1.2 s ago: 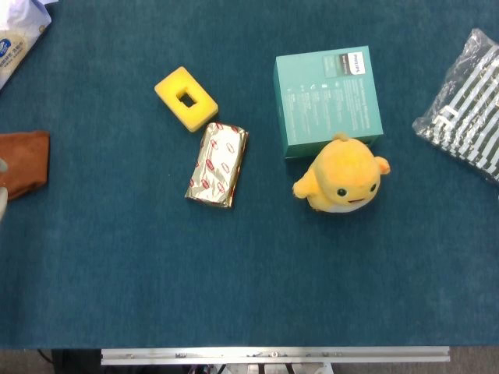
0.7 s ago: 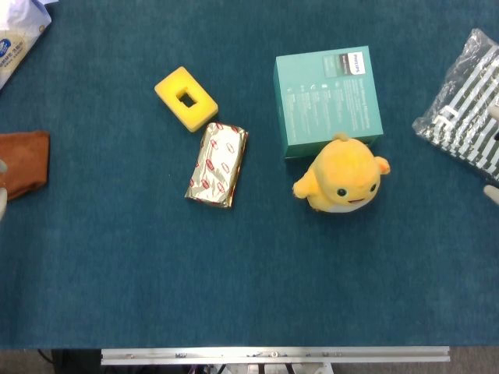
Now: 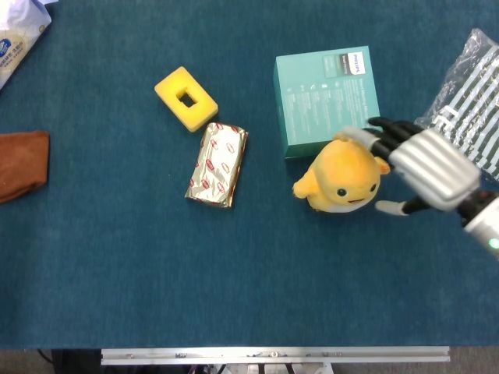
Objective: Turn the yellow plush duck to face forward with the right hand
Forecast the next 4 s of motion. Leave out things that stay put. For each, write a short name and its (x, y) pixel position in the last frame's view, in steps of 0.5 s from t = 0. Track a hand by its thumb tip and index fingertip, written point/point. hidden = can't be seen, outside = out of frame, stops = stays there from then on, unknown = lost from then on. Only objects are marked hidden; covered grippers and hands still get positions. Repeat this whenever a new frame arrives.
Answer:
right robot hand: (378, 205)/(340, 131) (357, 201)/(321, 139) (347, 195)/(313, 147) (348, 193)/(316, 151) (352, 195)/(318, 139) (349, 184)/(326, 147) (352, 192)/(314, 125) (395, 187)/(365, 108) outside

